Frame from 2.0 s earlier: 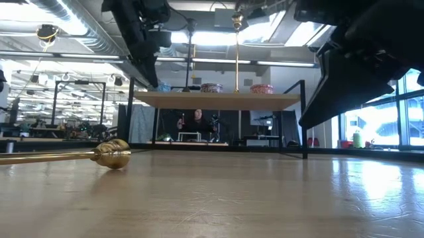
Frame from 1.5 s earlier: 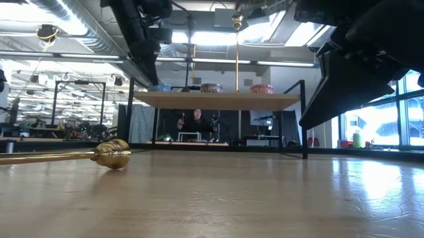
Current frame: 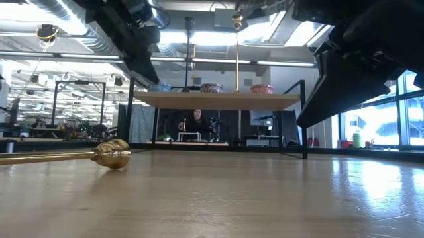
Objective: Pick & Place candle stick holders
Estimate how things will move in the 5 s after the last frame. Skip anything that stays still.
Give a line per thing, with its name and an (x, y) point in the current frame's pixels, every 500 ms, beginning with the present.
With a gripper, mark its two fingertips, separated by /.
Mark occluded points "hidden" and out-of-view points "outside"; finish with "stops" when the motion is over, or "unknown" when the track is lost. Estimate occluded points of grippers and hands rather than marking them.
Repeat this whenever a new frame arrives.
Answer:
robot's left gripper: (158, 83)/(158, 83) (157, 83)/(157, 83) (155, 83)/(155, 83) (153, 55)/(153, 55) (134, 58)/(134, 58) (99, 44)/(99, 44) (38, 79)/(38, 78) outside outside outside (43, 167)/(41, 106)
robot's right gripper: (299, 125)/(299, 124) (299, 125)/(299, 124) (300, 125)/(300, 124) (300, 125)/(300, 124) (298, 124)/(298, 123) (296, 122)/(296, 121) (292, 120)/(292, 119) (287, 116)/(287, 115) (285, 114)/(285, 113) (283, 112)/(283, 112) (282, 112)/(282, 111)

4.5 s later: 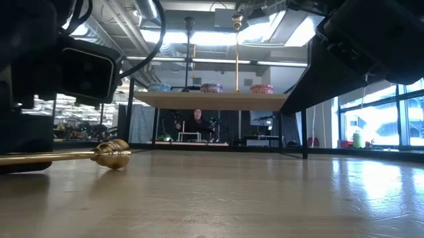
gold candlestick holder: (45, 157) (52, 158) (56, 159) (60, 160) (72, 164) (77, 165) (77, 165) (77, 165) (77, 165) (82, 161) (87, 157)
robot's left gripper: outside (43, 167)/(41, 106) (74, 173)/(85, 122) (76, 199)/(86, 170) (86, 190)/(86, 190) (105, 162)/(105, 161) (83, 182)/(82, 182) (117, 107)/(124, 71) (112, 118)/(154, 79) (75, 168)/(122, 143) (68, 192)/(110, 171)
robot's right gripper: (283, 112)/(283, 112) (282, 112)/(282, 111) (281, 111)/(281, 111) (281, 111)/(281, 111) (281, 111)/(281, 111) (284, 120)/(284, 119) (281, 128)/(281, 127) (281, 127)/(281, 126) (280, 140)/(280, 139) stops

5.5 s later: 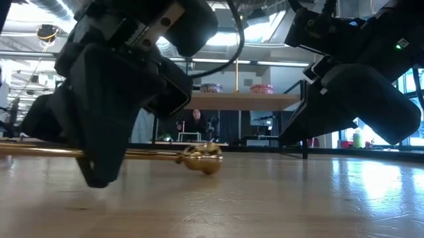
gold candlestick holder: (93, 153) (83, 69) (125, 34) (114, 27) (105, 22) (116, 25) (121, 27) (120, 25) (125, 25) (132, 22) (160, 21)
robot's left gripper: (91, 182)/(93, 181) (123, 86)/(124, 85) (155, 12)/(156, 11) outside (112, 8)/(113, 7) (127, 7)/(128, 6) (133, 8)/(134, 8) (131, 0)/(131, 0) outside outside outside
robot's right gripper: (280, 141)/(280, 140) (277, 141)/(277, 139) (279, 150)/(279, 149) (249, 145)/(249, 144) (227, 130)/(228, 129) (208, 124)/(208, 124) (202, 117)/(202, 117) (203, 117)/(203, 117) (205, 119)/(205, 119) stops

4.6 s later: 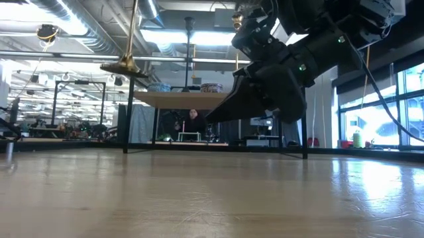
gold candlestick holder: (133, 21) (167, 20) (201, 20) (174, 18) (178, 42) (175, 47) (175, 47) (174, 47) stops
robot's left gripper: outside outside outside outside (182, 27)/(183, 27) (182, 41)/(183, 40) (182, 42)/(183, 42) (180, 46)/(181, 46) stops
robot's right gripper: (207, 119)/(207, 119) (208, 119)/(208, 119) (211, 122)/(211, 122) (213, 122)/(213, 122) (215, 125)/(215, 125) stops

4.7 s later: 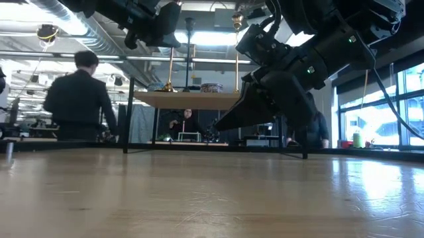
robot's left gripper: (179, 47)/(180, 46) (178, 49)/(180, 48) (175, 50)/(179, 49) (170, 40)/(174, 39) (162, 40)/(166, 38) (157, 71)/(157, 71) (156, 88)/(156, 88) (163, 93)/(163, 93) (164, 91)/(164, 91) (164, 92)/(164, 92) (166, 83)/(166, 83)

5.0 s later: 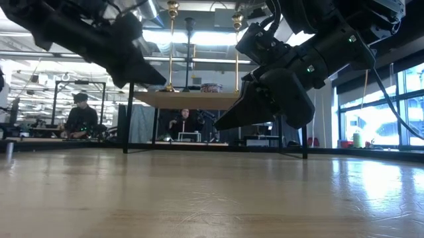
robot's left gripper: (166, 83)/(166, 83) (151, 65)/(151, 65) (147, 77)/(147, 77) (160, 90)/(160, 90) stops
robot's right gripper: (216, 126)/(216, 126) (211, 120)/(211, 120) (209, 117)/(209, 117) (212, 118)/(212, 118) (219, 116)/(218, 116) (254, 124)/(254, 124) (297, 115)/(297, 115) (302, 97)/(302, 97) (312, 91)/(312, 91) (312, 90)/(312, 90) (320, 86)/(320, 86)

